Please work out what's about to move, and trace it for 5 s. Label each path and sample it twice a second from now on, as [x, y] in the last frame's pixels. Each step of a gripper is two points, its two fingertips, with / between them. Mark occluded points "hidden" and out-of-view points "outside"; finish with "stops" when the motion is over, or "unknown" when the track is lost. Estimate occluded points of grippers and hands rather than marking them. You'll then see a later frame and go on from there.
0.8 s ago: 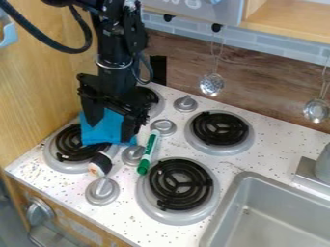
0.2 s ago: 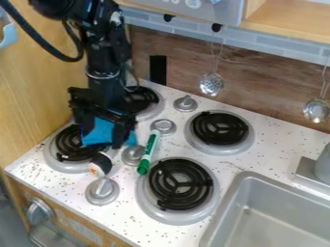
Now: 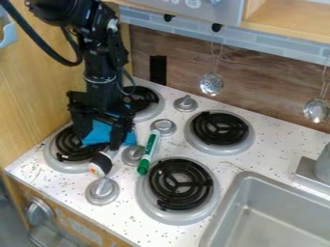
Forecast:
toy sushi roll: [100, 165] [100, 165] [100, 165] [100, 165] [94, 160] [95, 152] [134, 138] [175, 142] [201, 146] [214, 149] [223, 155]
black robot gripper: [82, 138]/[113, 151] [81, 148]/[111, 160] [81, 156]/[109, 168] [81, 162]/[108, 173] [78, 159]/[102, 168] [82, 151]/[103, 159] [122, 137]/[143, 144] [164, 141]/[185, 149] [190, 146]/[211, 153] [202, 148]/[226, 155] [196, 143]/[224, 151]

